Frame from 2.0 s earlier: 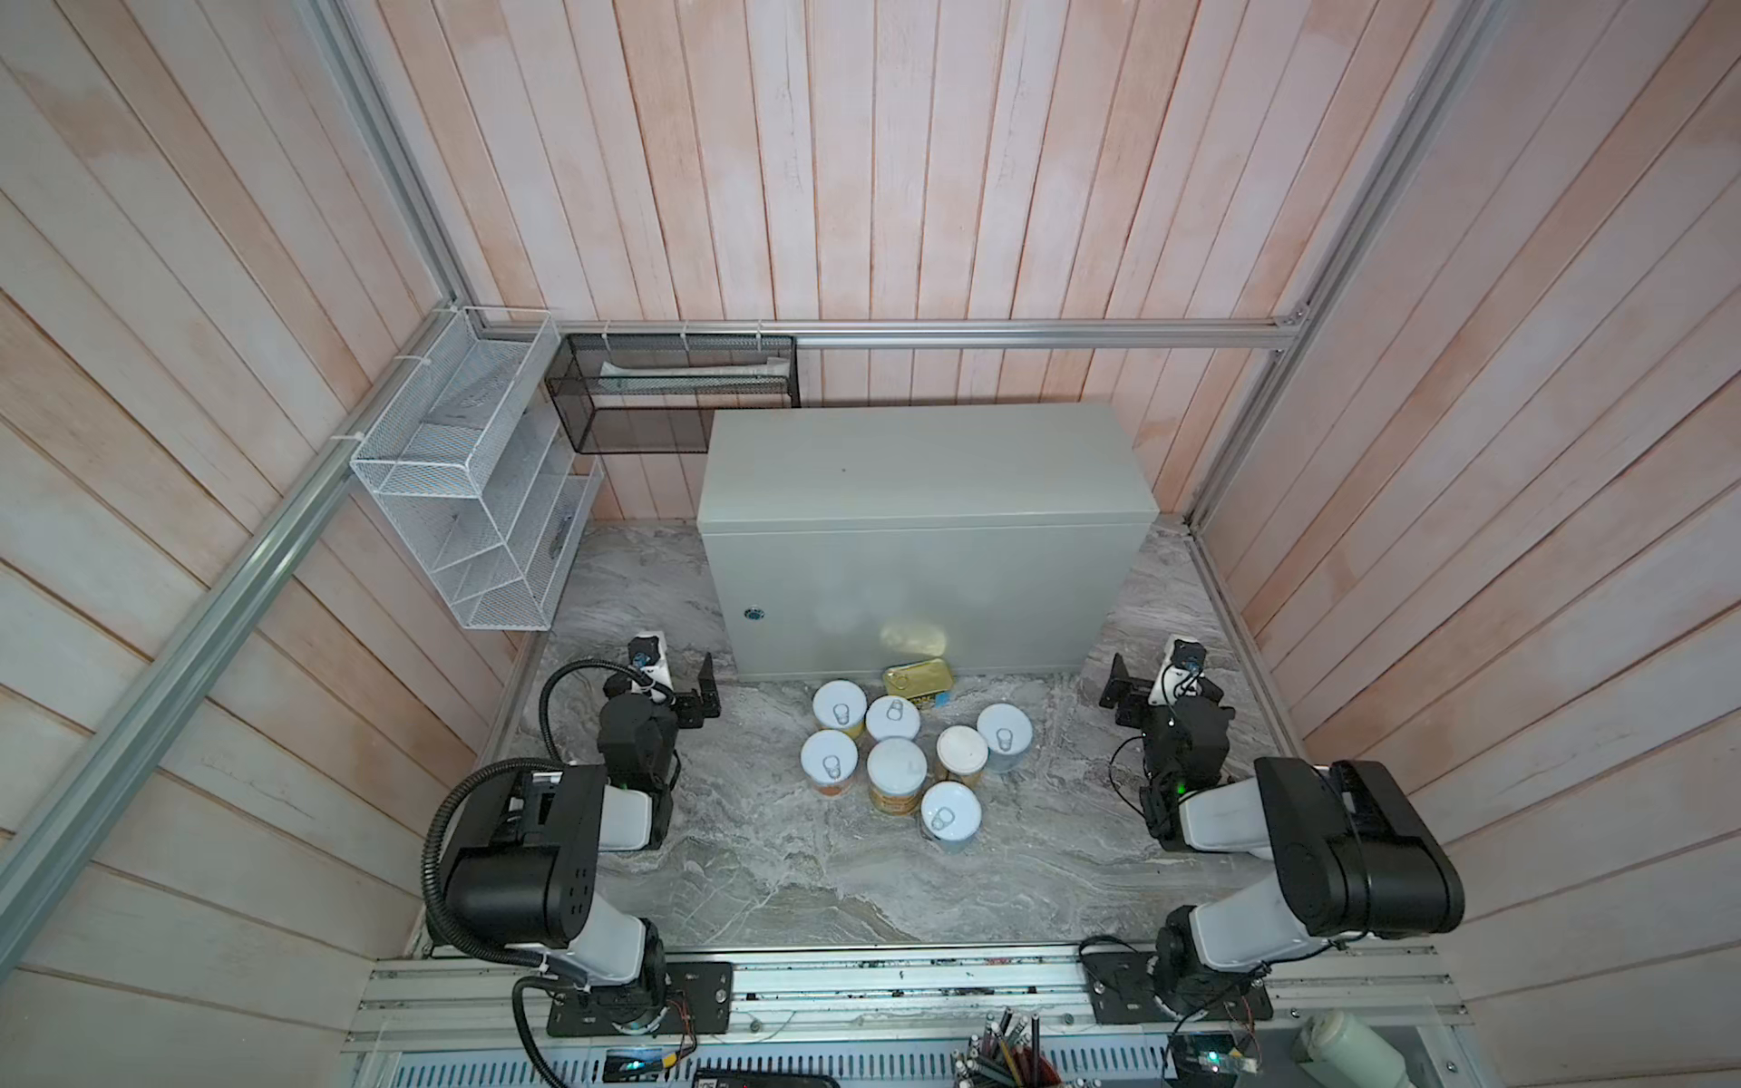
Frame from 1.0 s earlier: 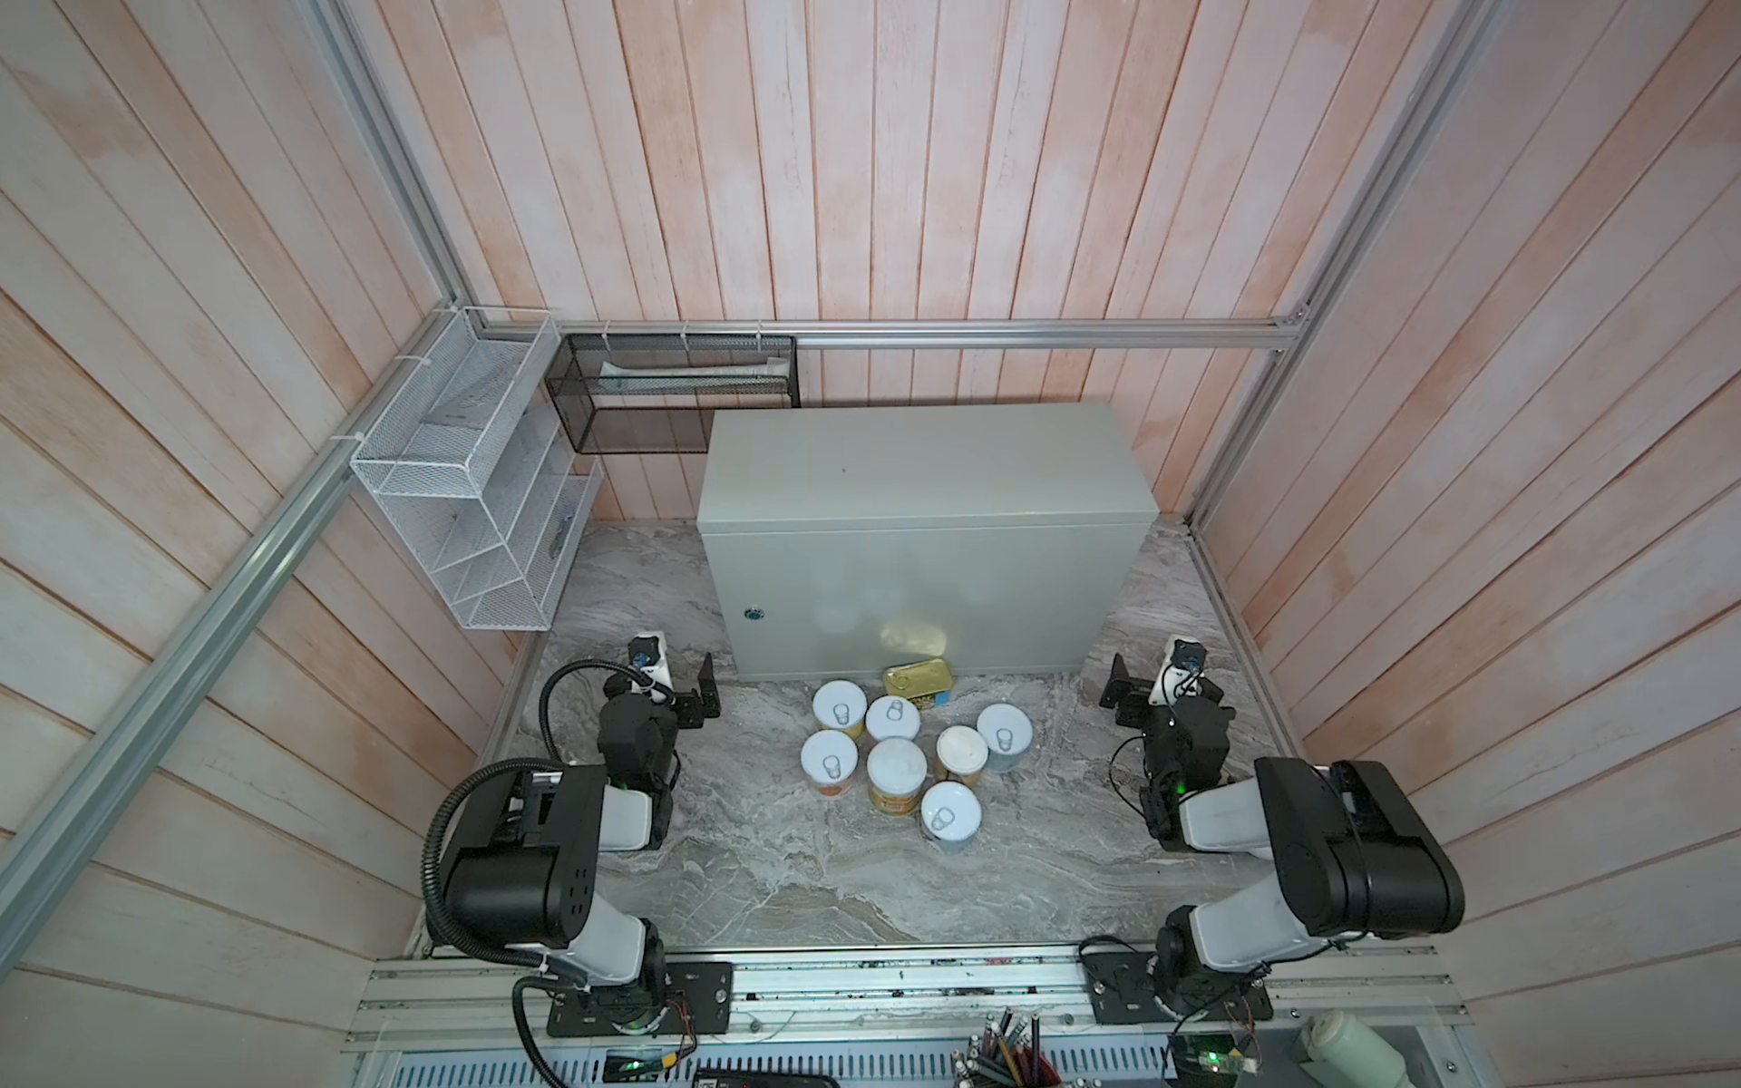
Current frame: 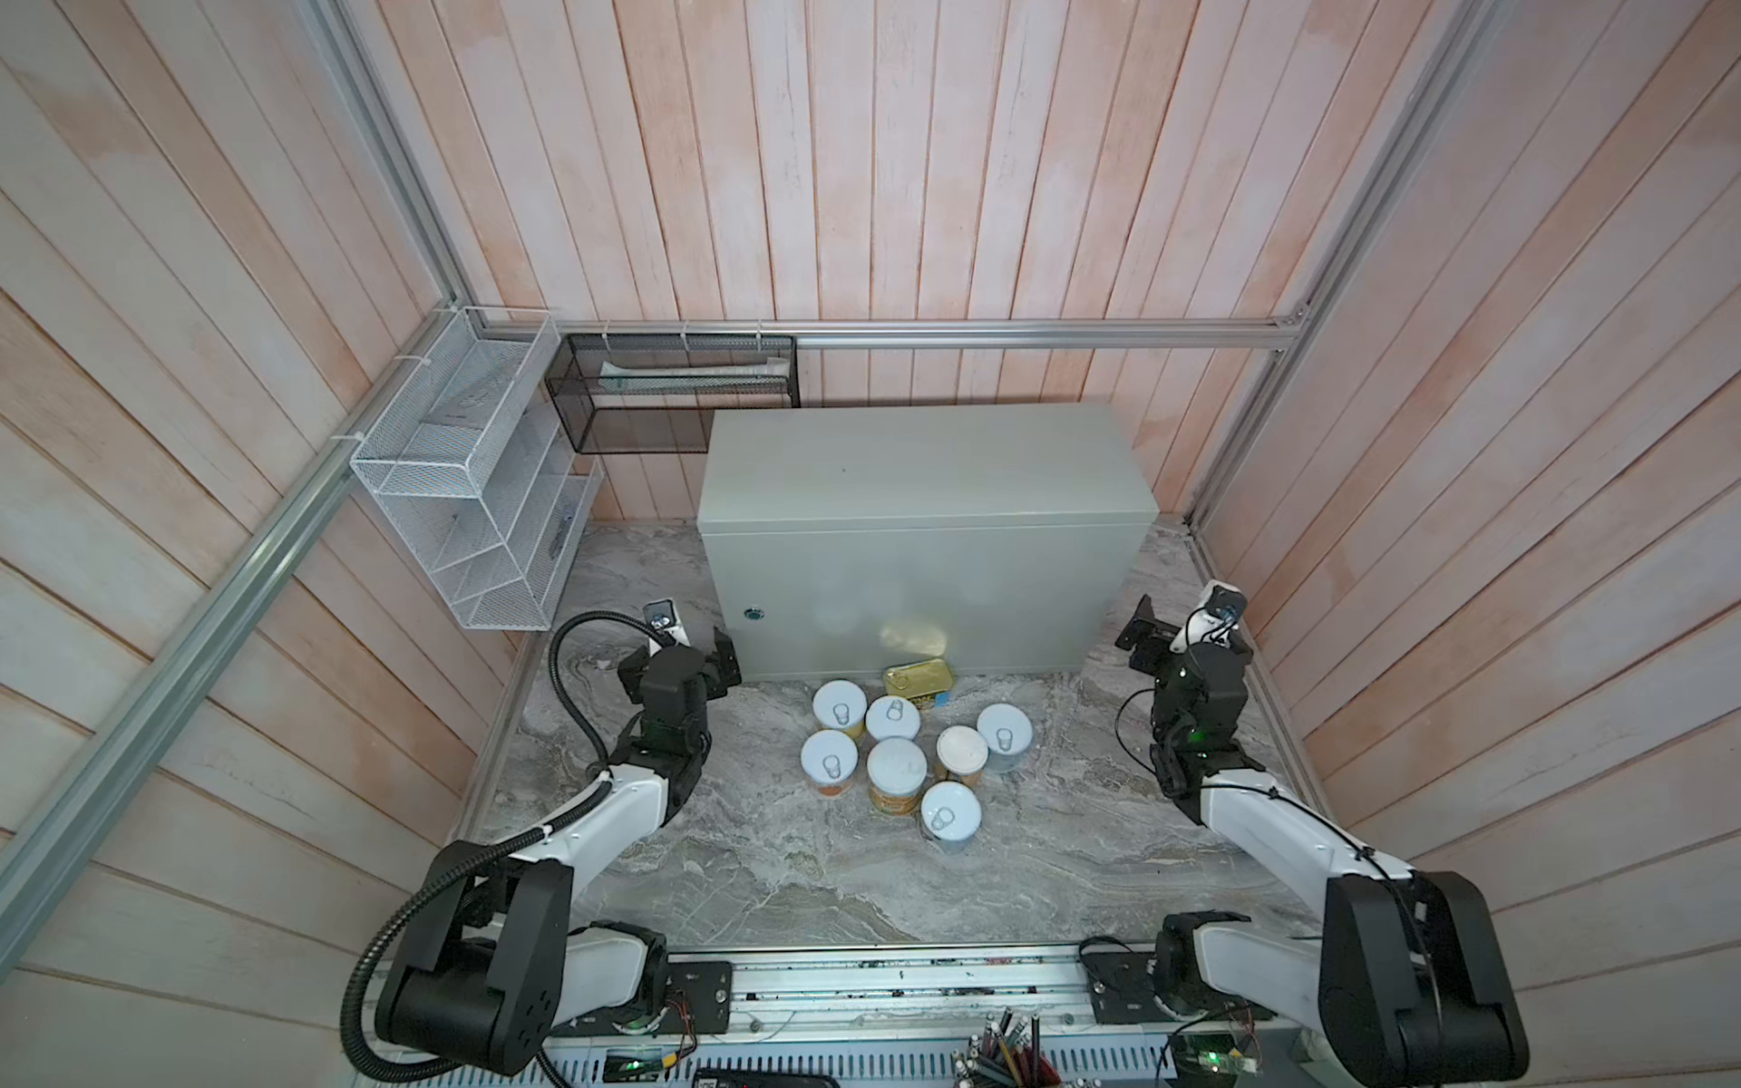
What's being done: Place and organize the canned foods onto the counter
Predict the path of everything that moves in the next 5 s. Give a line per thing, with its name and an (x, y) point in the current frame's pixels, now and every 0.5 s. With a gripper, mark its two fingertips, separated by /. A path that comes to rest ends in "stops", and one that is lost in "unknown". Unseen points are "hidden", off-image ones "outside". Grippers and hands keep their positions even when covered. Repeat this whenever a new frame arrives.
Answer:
robot's left gripper: (646, 648)/(715, 632) (688, 678)/(760, 665) (729, 693)/(800, 691) (753, 670)/(824, 674) stops
robot's right gripper: (1150, 595)/(1219, 618) (1107, 614)/(1171, 630) (1014, 663)/(1077, 666) (967, 725)/(1021, 722) (947, 755)/(996, 753) (937, 755)/(982, 757) (938, 745)/(981, 747) stops

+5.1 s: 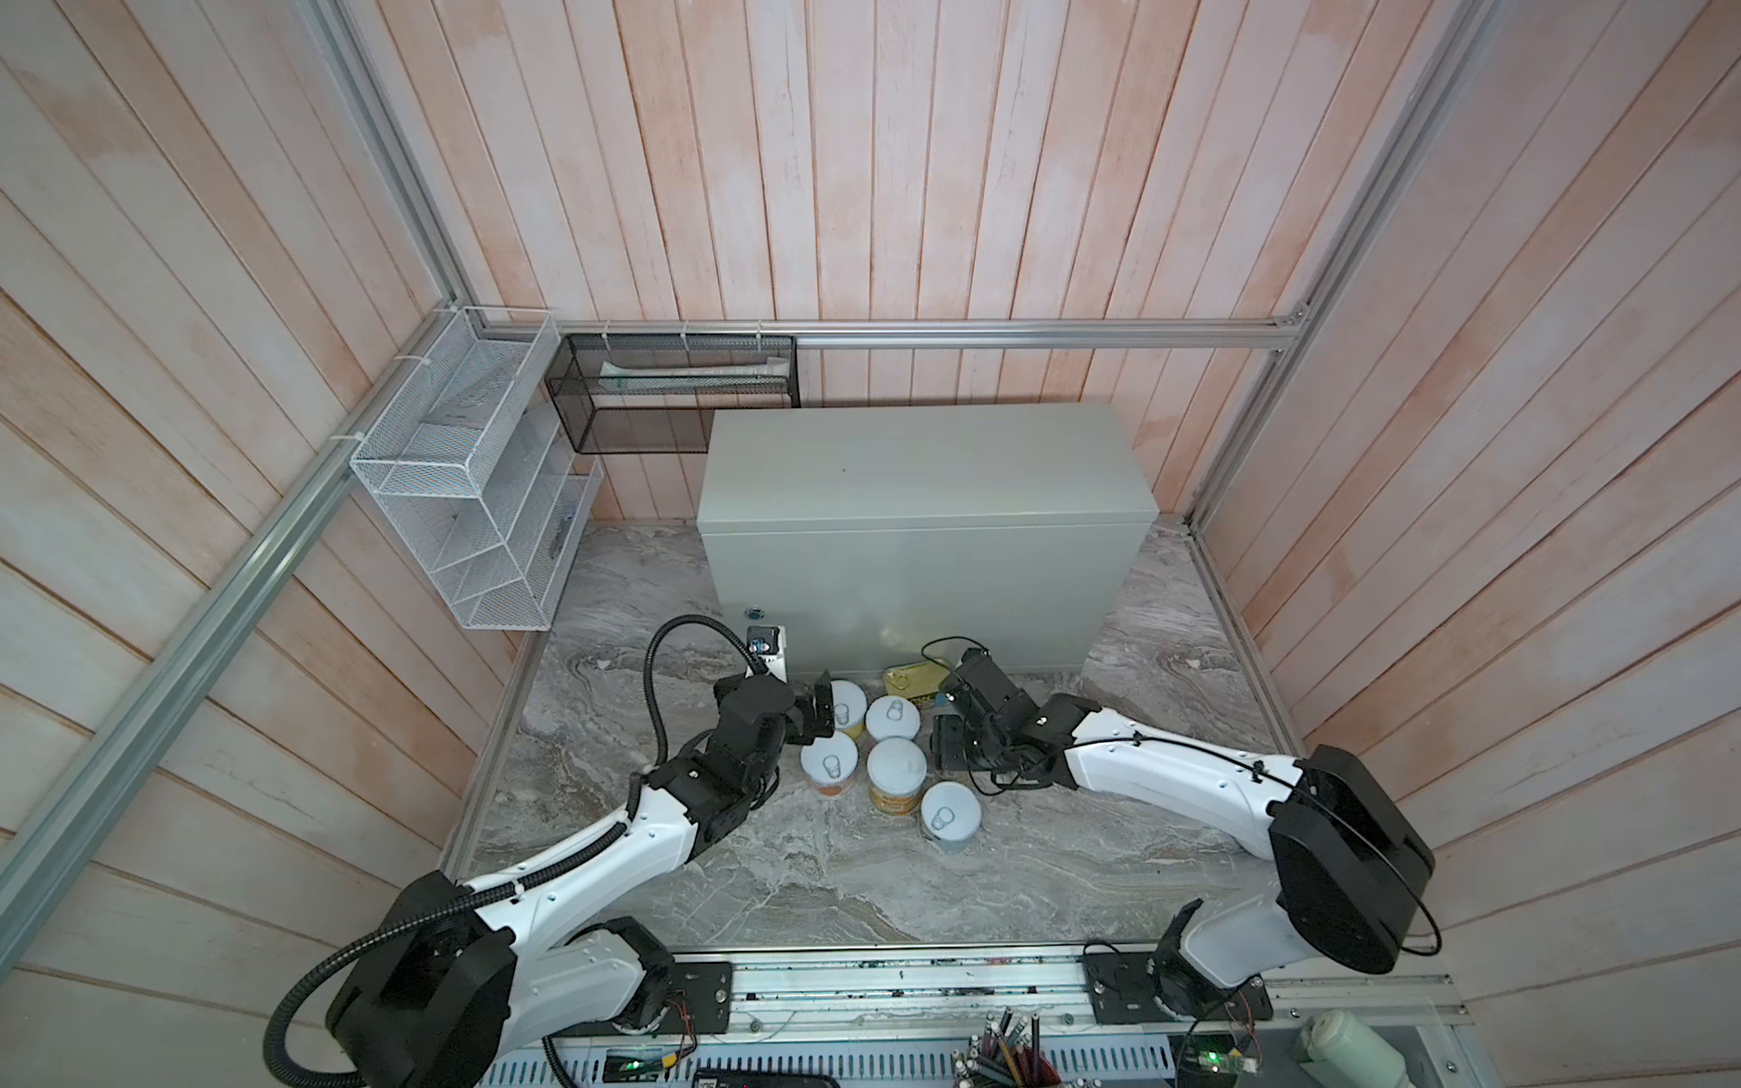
small yellow can with white lid: (960, 753) (960, 738) (961, 720) (963, 702) stops
robot's left gripper: (757, 674)/(827, 677) (760, 675)/(829, 681) (783, 672)/(848, 694) (832, 680)/(887, 721) (875, 694)/(922, 745) (894, 699)/(938, 752) (919, 694)/(957, 746) (936, 687)/(968, 733) (947, 695)/(970, 727) stops
robot's right gripper: (934, 739)/(975, 739) (936, 725)/(976, 727) (945, 705)/(984, 710) (960, 690)/(997, 696) (954, 681)/(990, 684) stops

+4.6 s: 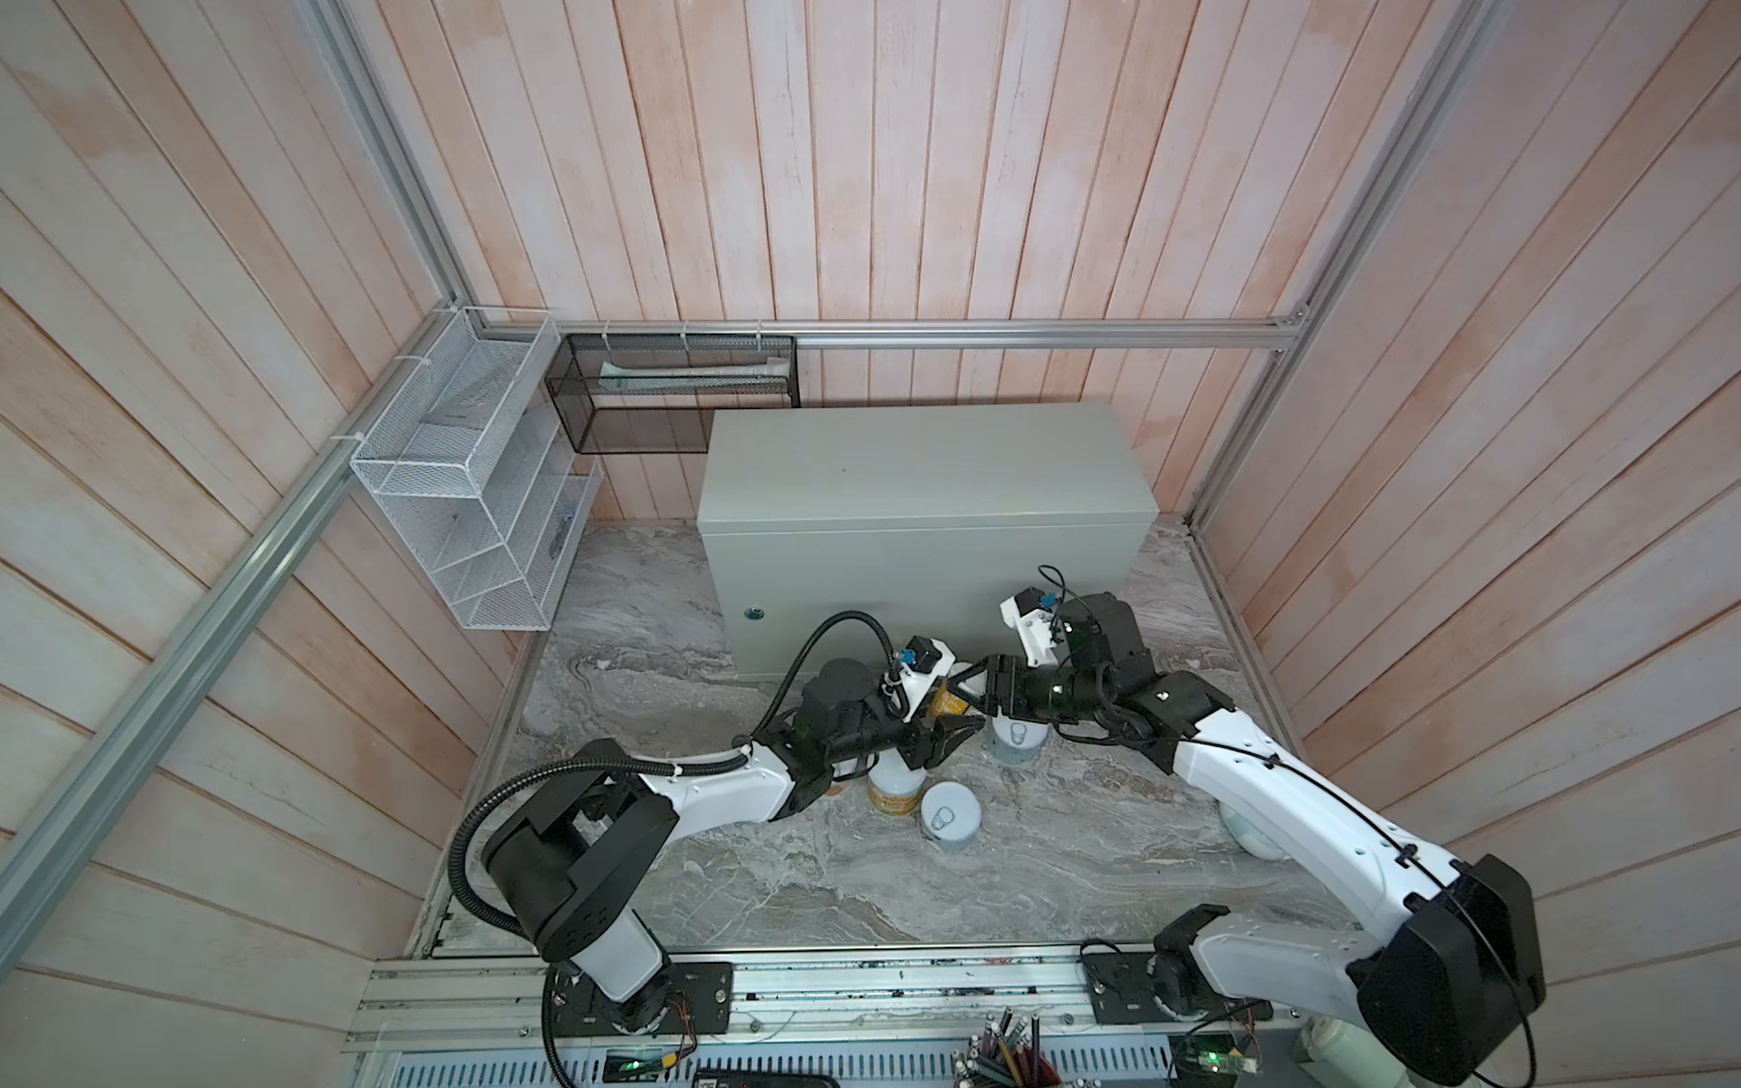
small yellow can with white lid: (955, 696) (953, 690) (947, 678) (936, 659) (928, 628) (925, 564) (902, 483) (857, 427) (797, 415) (764, 408) (756, 408)
robot's left gripper: (955, 688)/(981, 721) (952, 687)/(980, 718) (946, 672)/(977, 699) (926, 658)/(961, 682) (913, 622)/(953, 645) (913, 568)/(955, 589) (885, 477)/(931, 493) (842, 422)/(892, 436) (770, 415)/(817, 420) (736, 409)/(780, 414) (736, 410)/(784, 417)
robot's right gripper: (950, 684)/(979, 689) (949, 681)/(978, 687) (950, 677)/(979, 681) (957, 684)/(986, 684) (976, 683)/(1009, 680) (984, 681)/(1020, 677) (976, 674)/(1014, 669) (969, 669)/(1008, 665) (966, 666)/(1006, 663) (964, 666)/(1004, 664) (981, 633)/(1022, 633)

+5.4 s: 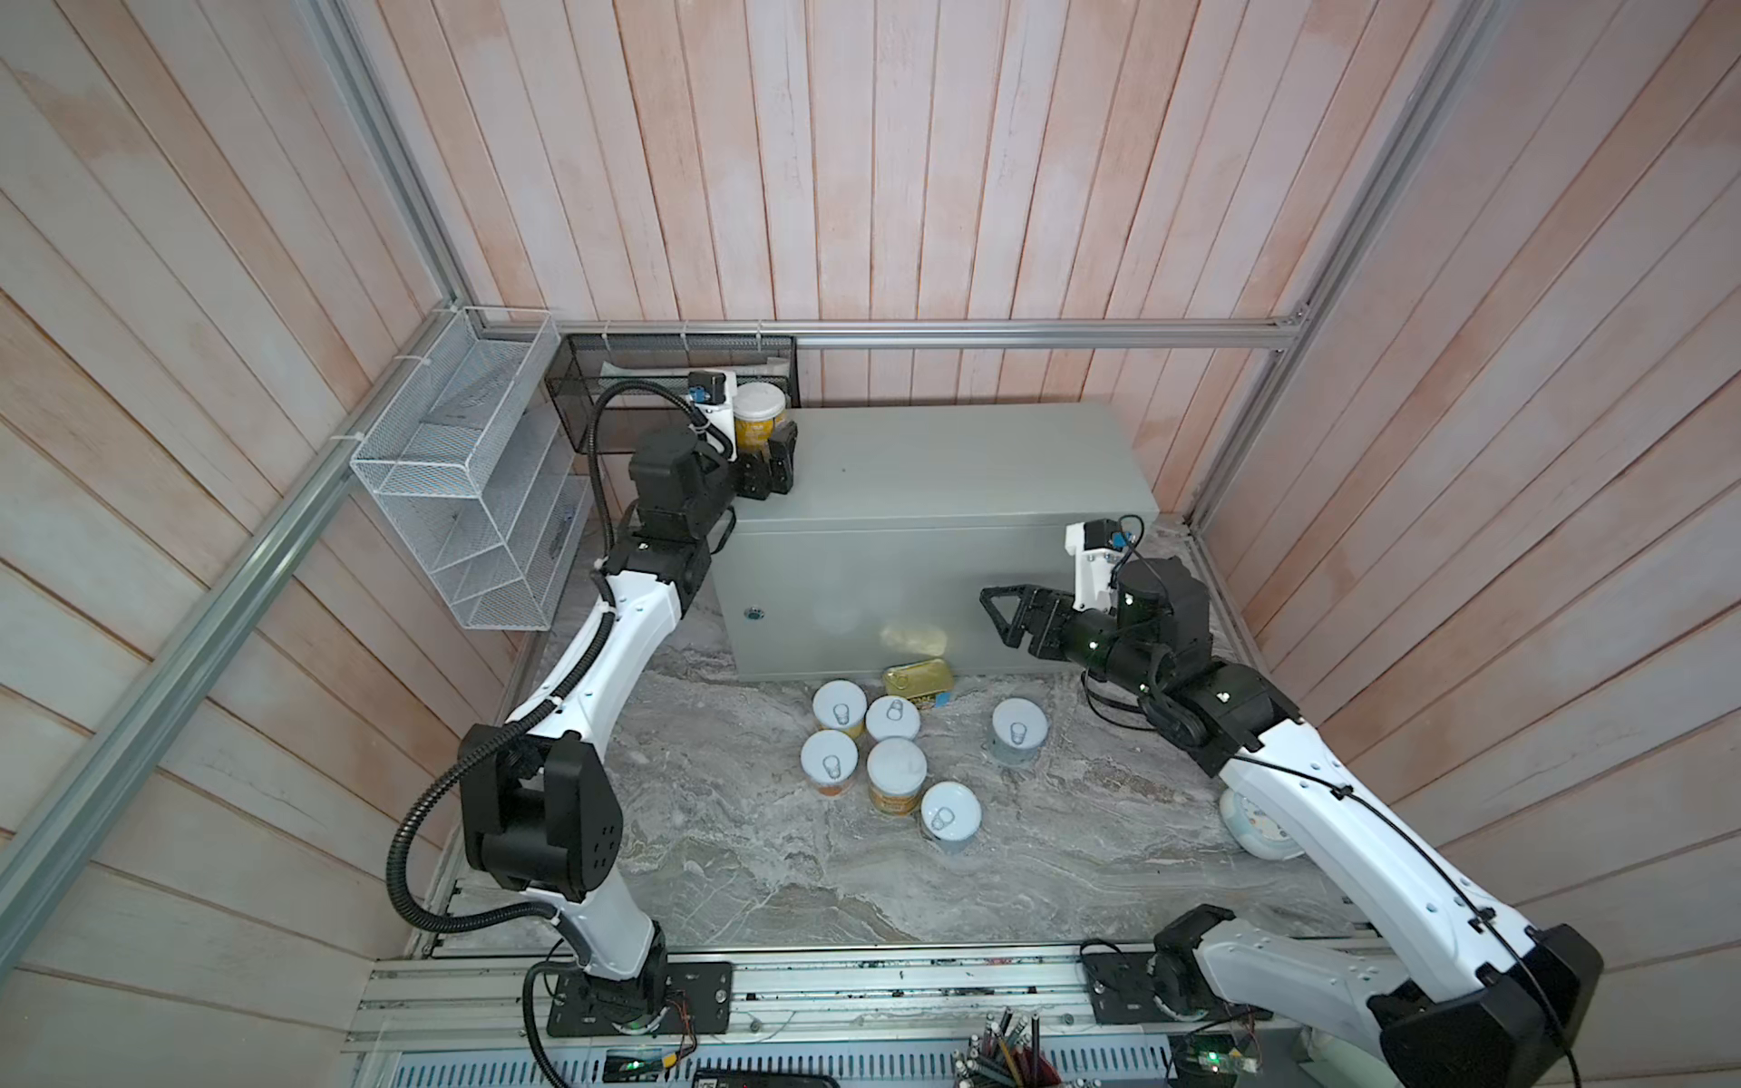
robot's left gripper: (727, 418)/(795, 429) (724, 406)/(801, 416) (724, 425)/(802, 434) (736, 470)/(816, 484) (776, 575)/(853, 607) (845, 693)/(909, 726) (855, 738)/(918, 764) (864, 748)/(925, 775) stops
robot's right gripper: (985, 595)/(1031, 602) (1008, 552)/(1050, 568) (1005, 546)/(1044, 564) (1000, 588)/(1039, 606) (1018, 670)/(1061, 672) (1013, 701)/(1052, 686) (1009, 715)/(1048, 699) (1006, 716)/(1045, 700) stops

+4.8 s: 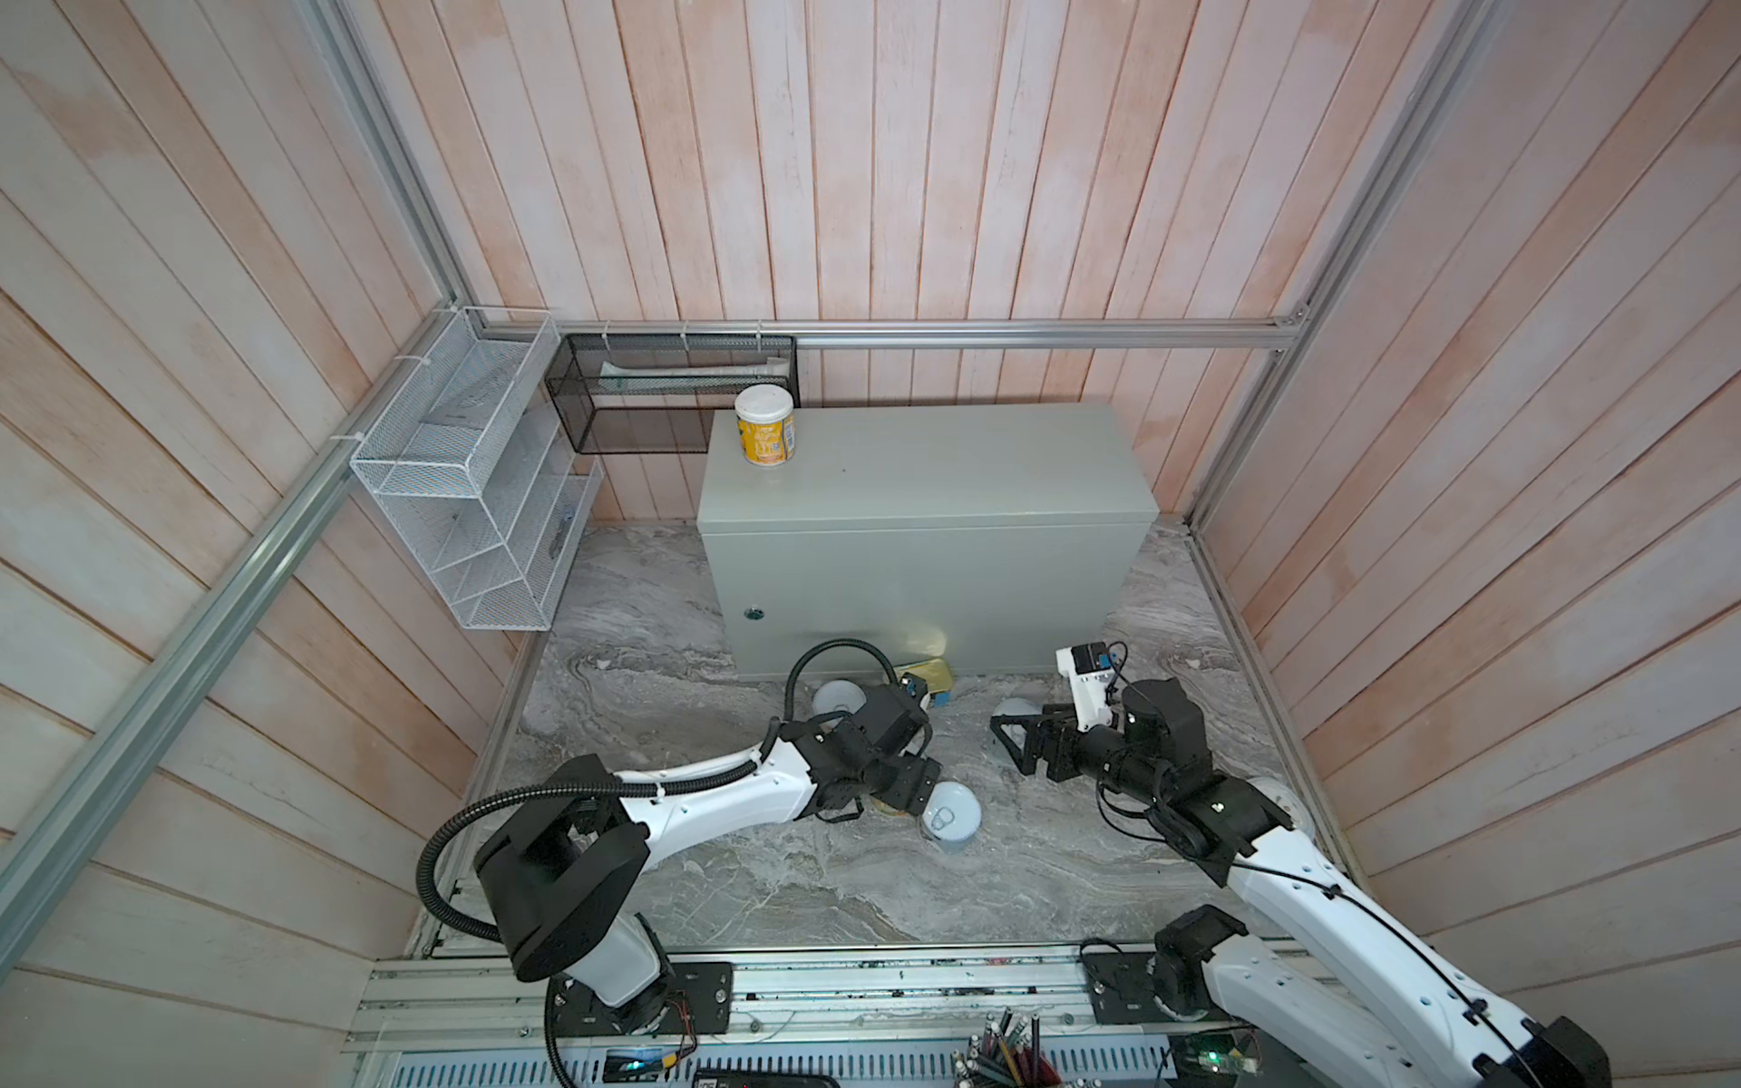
large orange-label can with white lid: (898, 778) (898, 778) (910, 751) (923, 708) (936, 683) (947, 682) (954, 680) (958, 680) stops
robot's left gripper: (876, 752)/(932, 781) (876, 753)/(922, 779) (889, 715)/(938, 739) (878, 658)/(928, 678) (913, 650)/(960, 670) (924, 652)/(970, 672) (929, 651)/(974, 671) (933, 655)/(978, 674) (934, 654)/(979, 673) (931, 646)/(981, 666) (913, 643)/(974, 666)
robot's right gripper: (995, 720)/(1042, 709) (994, 716)/(1042, 707) (992, 708)/(1040, 696) (954, 738)/(996, 702) (949, 723)/(991, 680) (936, 709)/(980, 666) (925, 700)/(968, 655) (921, 696)/(962, 650) (920, 696)/(952, 657) (923, 689)/(957, 654) (929, 684)/(965, 653)

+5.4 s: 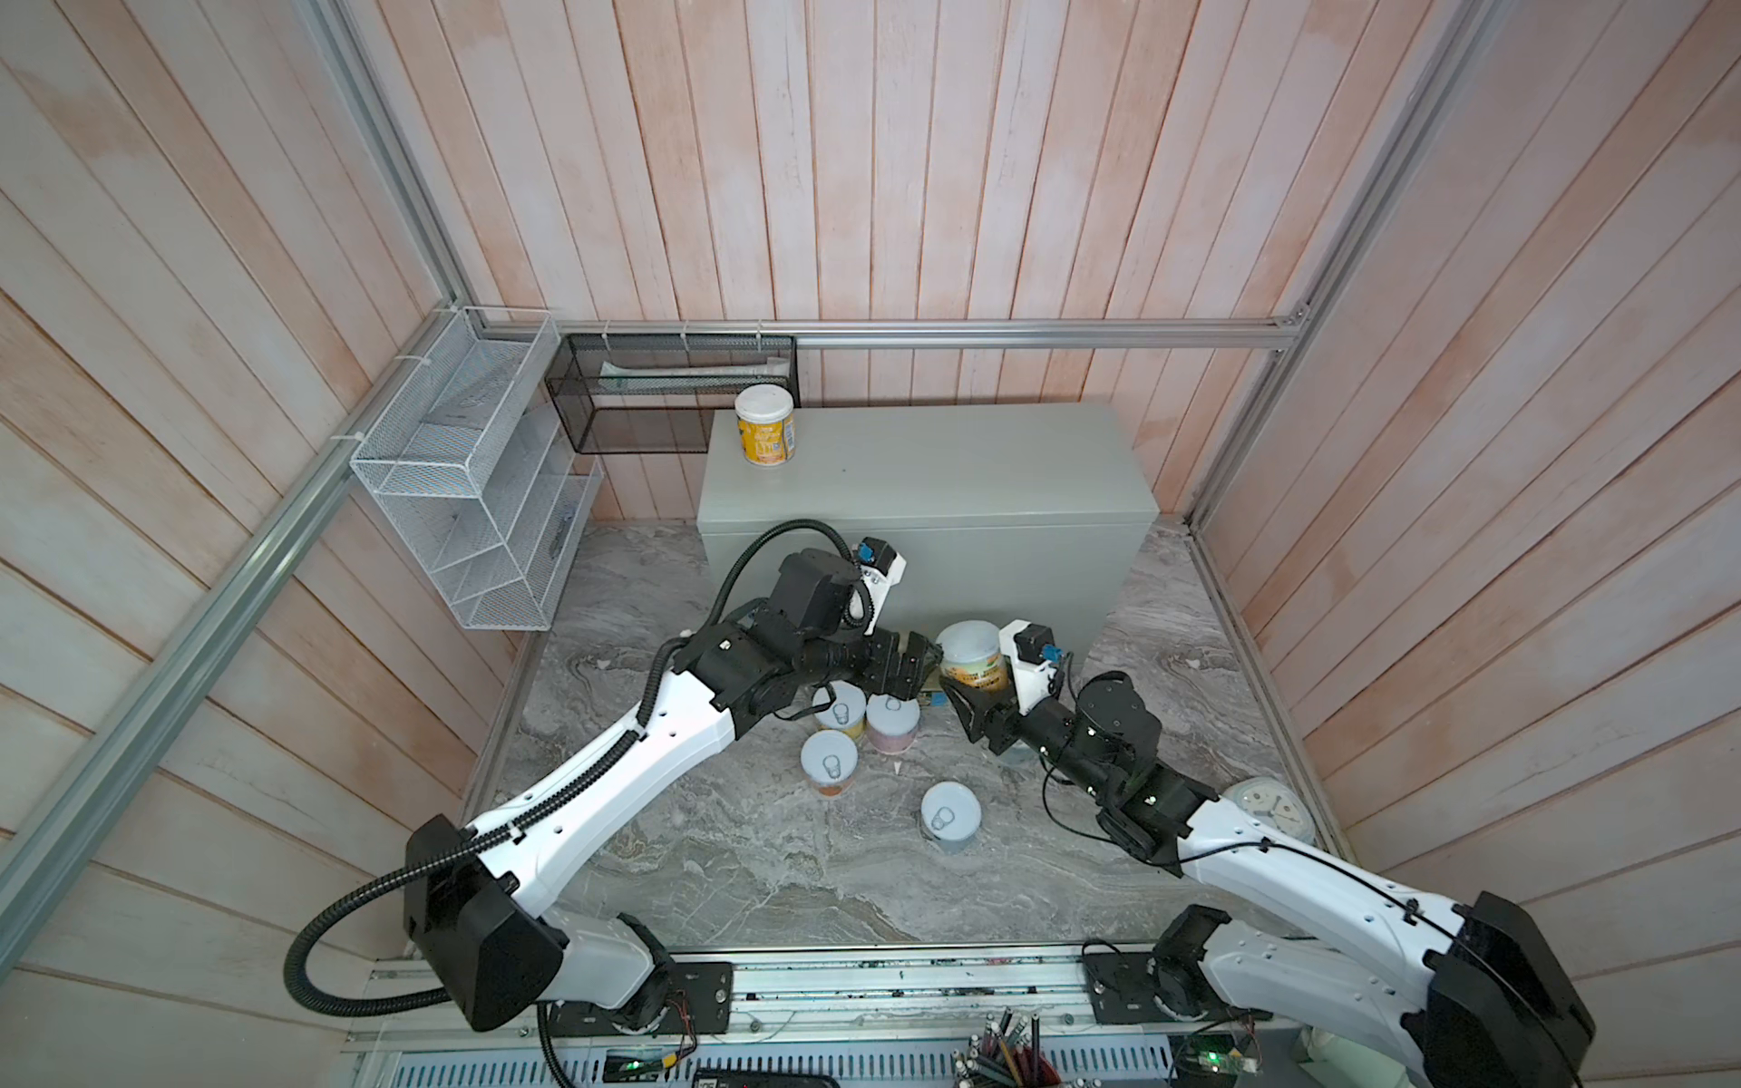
large orange-label can with white lid: (971, 664) (992, 643) (1018, 611) (1061, 571) (1085, 524) (1098, 453) (1102, 416) (1102, 408) (1105, 394) stops
robot's left gripper: (875, 634)/(940, 658) (853, 614)/(920, 639) (822, 622)/(891, 647) (826, 652)/(891, 680) (836, 661)/(896, 697) (836, 677)/(893, 718) stops
robot's right gripper: (943, 676)/(983, 648) (962, 668)/(1004, 639) (984, 629)/(1028, 601) (1024, 588)/(1071, 567) (1047, 536)/(1094, 521) (1067, 459)/(1116, 445) (1054, 416)/(1105, 403) (1074, 408)/(1126, 399) (1076, 391)/(1126, 382) (1059, 390)/(1119, 376) (1076, 403)/(1141, 389)

